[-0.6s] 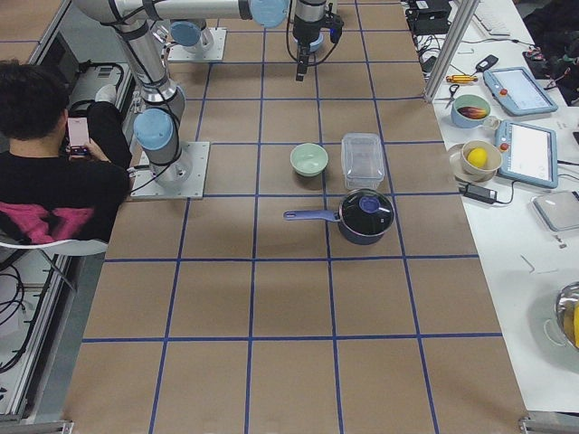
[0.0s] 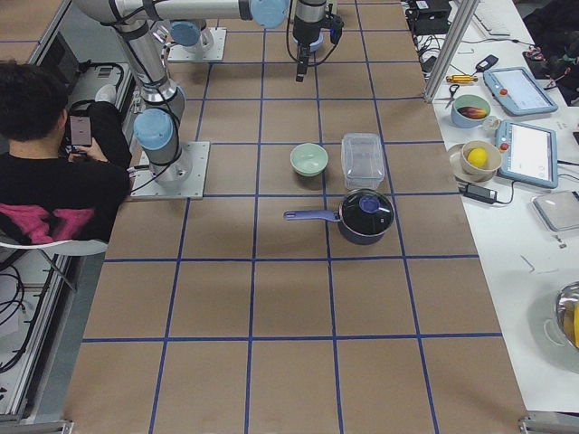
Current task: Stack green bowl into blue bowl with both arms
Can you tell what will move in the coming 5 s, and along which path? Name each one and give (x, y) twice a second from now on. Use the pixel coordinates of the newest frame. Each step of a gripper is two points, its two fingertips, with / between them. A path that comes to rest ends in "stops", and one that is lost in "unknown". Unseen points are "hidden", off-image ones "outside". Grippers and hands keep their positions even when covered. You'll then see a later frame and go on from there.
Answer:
green bowl: (309, 159) (309, 159) (309, 159) (309, 159) (309, 159) (309, 159) (309, 159) (310, 158) (313, 148) (316, 137) (318, 108)
blue bowl: (309, 42) hidden hidden hidden hidden (317, 52) (315, 66) (313, 82) hidden hidden hidden
left gripper: (299, 81)/(300, 78) (305, 100)/(306, 96) (310, 119)/(312, 115) (313, 148)/(317, 142) (313, 162)/(316, 156) (313, 177)/(316, 170) (313, 178)/(315, 173) (312, 176)/(313, 173) (316, 167)/(317, 164) (319, 157)/(320, 155) (322, 128)/(323, 125)
right gripper: outside outside outside (313, 40)/(313, 35) (316, 50)/(316, 46) (319, 60)/(319, 57) (318, 76)/(318, 73) (316, 93)/(316, 90) (324, 74)/(323, 70) (331, 55)/(330, 50) (323, 14)/(322, 9)

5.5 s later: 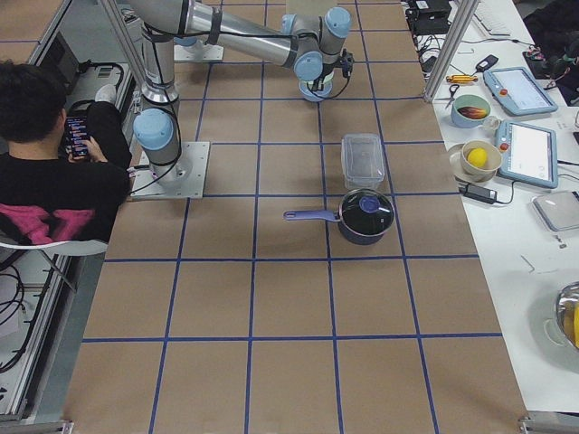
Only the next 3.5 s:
left gripper: (320, 89)/(321, 86) (319, 85)/(319, 83) (319, 88)/(320, 85) (320, 91)/(321, 88) (322, 93)/(322, 89) (322, 94)/(323, 89) (312, 89)/(313, 85) (302, 85)/(303, 81)

